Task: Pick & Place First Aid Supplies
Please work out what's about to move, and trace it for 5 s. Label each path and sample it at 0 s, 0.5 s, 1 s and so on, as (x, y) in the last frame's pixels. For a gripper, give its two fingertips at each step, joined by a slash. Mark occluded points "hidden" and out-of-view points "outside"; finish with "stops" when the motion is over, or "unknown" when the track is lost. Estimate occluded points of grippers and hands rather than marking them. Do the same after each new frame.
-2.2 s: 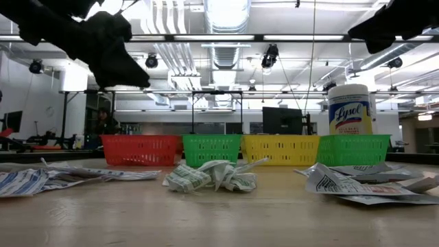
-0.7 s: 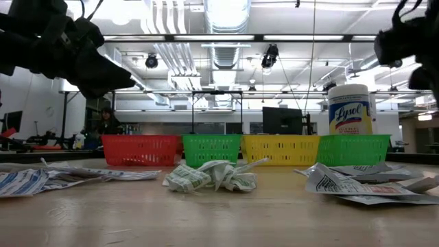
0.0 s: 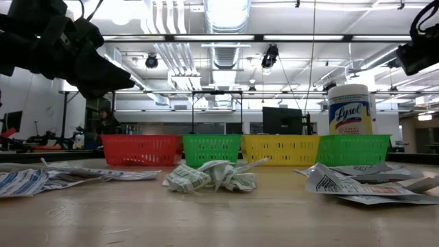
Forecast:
small white printed packet: hidden hidden hidden hidden hidden hidden hidden hidden hidden (315, 69) (299, 61)
robot's left gripper: (133, 83)/(130, 77) (133, 83)/(130, 77) (133, 83)/(130, 77) (133, 83)/(130, 76) (133, 82)/(130, 76) (134, 80)/(131, 73) (134, 80)/(131, 73) (134, 79)/(131, 72) (134, 78)/(131, 71) (136, 67)/(133, 60) (143, 60)/(140, 52)
robot's right gripper: outside outside outside outside outside outside outside outside (363, 97)/(363, 97) (309, 65)/(309, 65) (287, 51)/(287, 51)

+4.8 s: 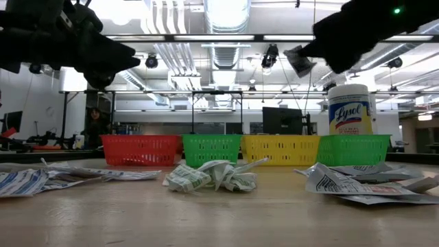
robot's left gripper: (139, 60)/(136, 52) (153, 62)/(151, 54) (175, 61)/(173, 54) (202, 63)/(201, 56) (219, 63)/(219, 56) (219, 65)/(219, 58) (216, 74)/(217, 68) (216, 74)/(218, 69) (217, 71)/(219, 65) stops
robot's right gripper: (300, 52)/(300, 52) (262, 57)/(262, 57) (242, 61)/(242, 61) (238, 58)/(238, 58) (238, 58)/(239, 58) (238, 58)/(238, 58) (238, 57)/(238, 57) (238, 55)/(238, 55) (236, 54)/(237, 54) (234, 50)/(234, 50) (230, 53)/(230, 53)

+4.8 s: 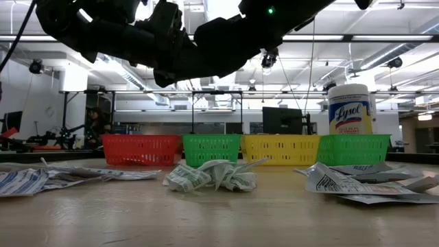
small white printed packet: hidden (224, 71) (223, 71) (221, 77) (214, 90) (204, 103) (185, 109) (167, 115) (157, 124) (152, 130) (151, 131)
robot's left gripper: (217, 72)/(219, 66) (219, 66)/(219, 66) (219, 67)/(219, 67) (216, 75)/(216, 75) (207, 95)/(207, 95) (202, 104)/(202, 104) (183, 103)/(183, 103) (159, 112)/(159, 112) (153, 125)/(153, 125) (146, 131)/(146, 131) (145, 132)/(145, 132)
robot's right gripper: (233, 50)/(233, 49) (230, 53)/(230, 53) (229, 53)/(229, 53) (221, 56)/(225, 53) (224, 61)/(232, 54) (274, 81)/(279, 75) (296, 82)/(298, 78) (319, 62)/(320, 61) (338, 42)/(338, 42) (353, 42)/(352, 43) (354, 34)/(354, 36)

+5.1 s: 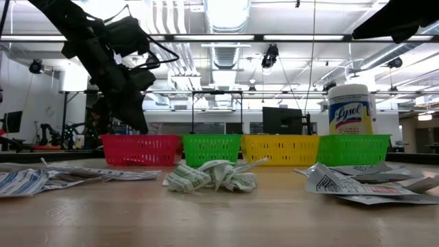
small white printed packet: (151, 131) (147, 138) (145, 142) hidden hidden hidden hidden hidden hidden hidden hidden
robot's left gripper: (145, 132)/(145, 132) (142, 136)/(142, 136) (140, 137)/(144, 135) (160, 100)/(164, 96) (166, 86)/(168, 81) (166, 70)/(167, 63) (168, 70)/(167, 65) (153, 74)/(151, 70) (138, 74)/(134, 68) (136, 75)/(132, 69) (135, 77)/(132, 71)
robot's right gripper: (354, 35)/(354, 36) (355, 36)/(353, 37) (354, 36)/(354, 37) (354, 33)/(353, 34) (370, 27)/(368, 30) (417, 42)/(411, 46) (423, 43)/(416, 48) outside outside outside outside

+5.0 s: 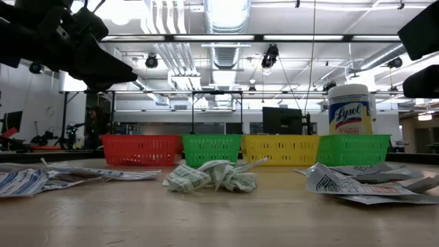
small white printed packet: hidden hidden hidden hidden hidden (366, 60) (295, 32) (255, 31) (247, 31) (245, 30) (243, 29)
robot's left gripper: (135, 77)/(132, 71) (135, 77)/(132, 71) (135, 77)/(132, 71) (135, 77)/(132, 71) (136, 75)/(132, 69) (139, 64)/(135, 56) (151, 61)/(147, 53) (181, 49)/(178, 42) (215, 46)/(213, 40) (233, 46)/(233, 40) (238, 34)/(238, 27)
robot's right gripper: outside outside outside outside outside (405, 61)/(405, 61) (304, 22)/(304, 22) (267, 31)/(267, 31) (259, 31)/(259, 31) (257, 29)/(257, 29) (256, 28)/(256, 28)

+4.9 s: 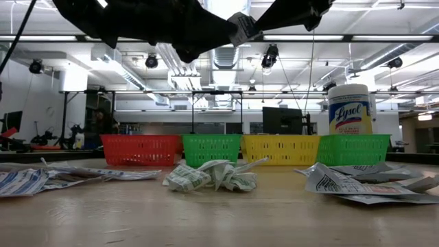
small white printed packet: (243, 29) (242, 29) (221, 51) (187, 89) (152, 126) (151, 128) (151, 128) (151, 128) (145, 143) (147, 146) hidden
robot's left gripper: (237, 36)/(237, 29) (238, 30)/(238, 29) (231, 56)/(231, 56) (183, 107)/(183, 107) (151, 127)/(151, 127) (149, 129)/(149, 129) (150, 129)/(150, 129) (150, 129)/(150, 129) (147, 141)/(147, 141) (152, 141)/(153, 140) (144, 127)/(148, 126)
robot's right gripper: (257, 29)/(257, 29) (255, 26)/(255, 26) (260, 35)/(261, 36) (292, 64)/(290, 64) (327, 39)/(323, 40) (361, 5)/(354, 9) (353, 9)/(349, 11) outside/(355, 3) outside/(358, 1) stops

